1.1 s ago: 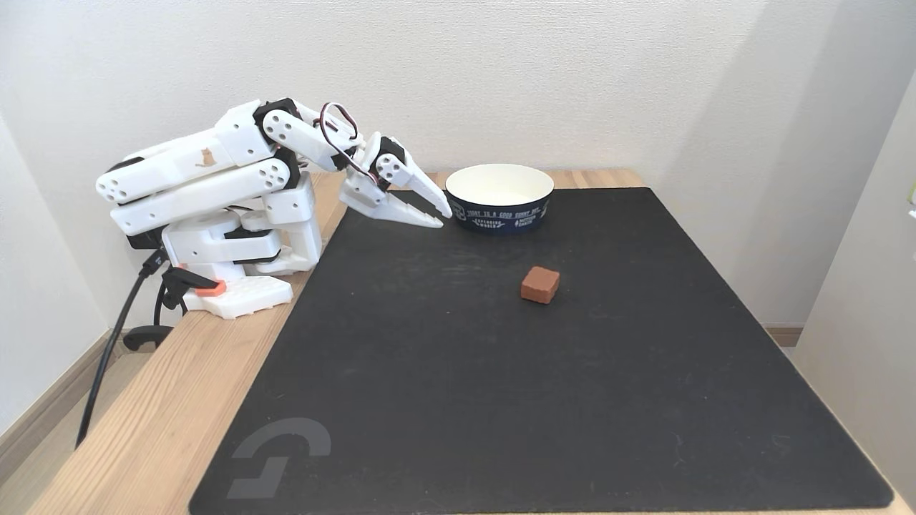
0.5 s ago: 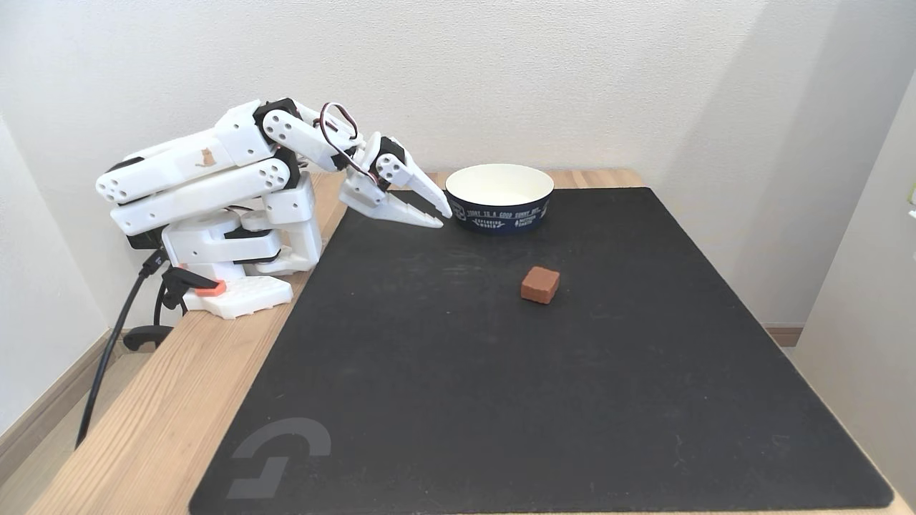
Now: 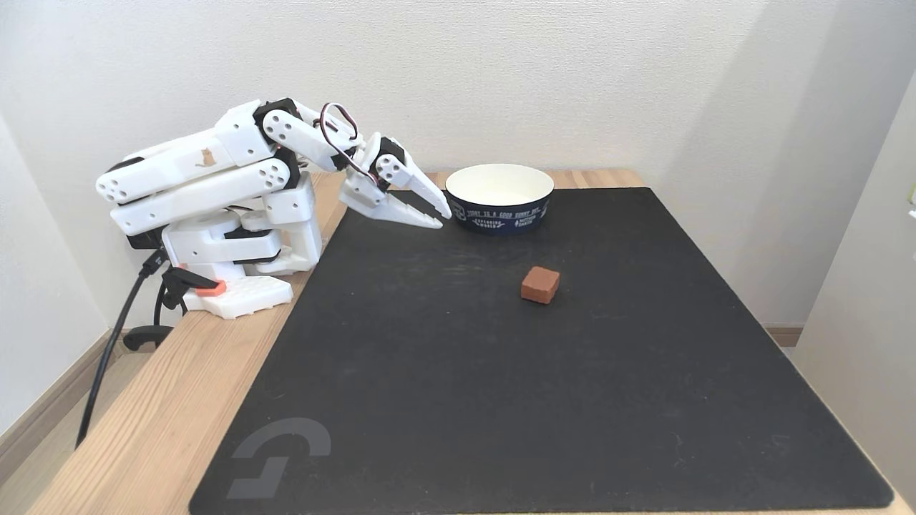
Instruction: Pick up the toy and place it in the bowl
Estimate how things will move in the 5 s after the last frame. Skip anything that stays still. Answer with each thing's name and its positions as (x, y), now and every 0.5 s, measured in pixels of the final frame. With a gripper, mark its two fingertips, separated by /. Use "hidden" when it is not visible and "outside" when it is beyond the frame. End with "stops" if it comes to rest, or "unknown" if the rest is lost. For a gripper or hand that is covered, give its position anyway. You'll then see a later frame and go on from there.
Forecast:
brown toy block: (540, 285) (540, 285) (540, 285) (540, 285) (540, 285) (539, 285) (538, 286) (542, 266) (536, 242) (528, 219) (521, 200)
white robot gripper: (441, 225)/(451, 216) (441, 225)/(451, 216) (438, 230)/(470, 192) (454, 246)/(503, 211) (482, 268)/(546, 261) (505, 281)/(568, 292) (520, 283)/(560, 292) (525, 264)/(562, 271) (520, 220)/(557, 213) (512, 172)/(551, 147) (501, 141)/(538, 105)

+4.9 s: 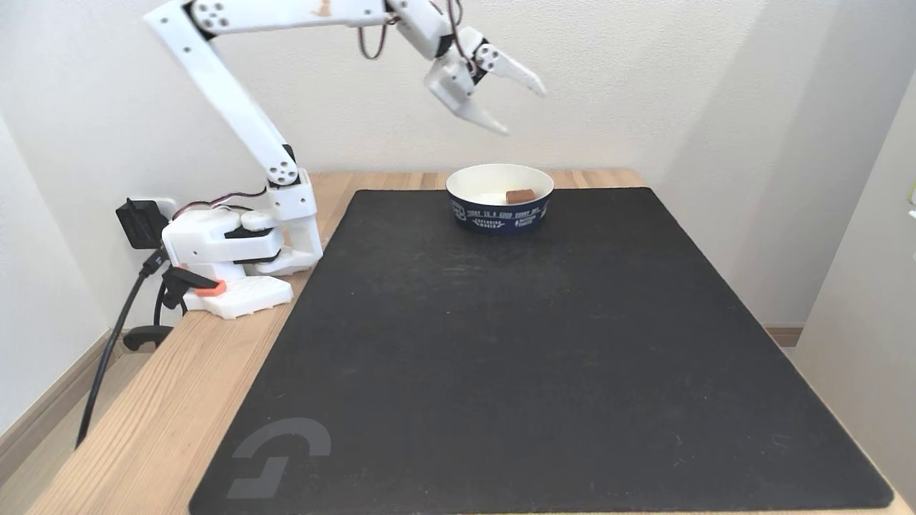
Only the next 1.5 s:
white robot gripper: (507, 133)/(545, 94) (480, 173)/(507, 146) (454, 213)/(469, 198) (442, 228)/(449, 221)

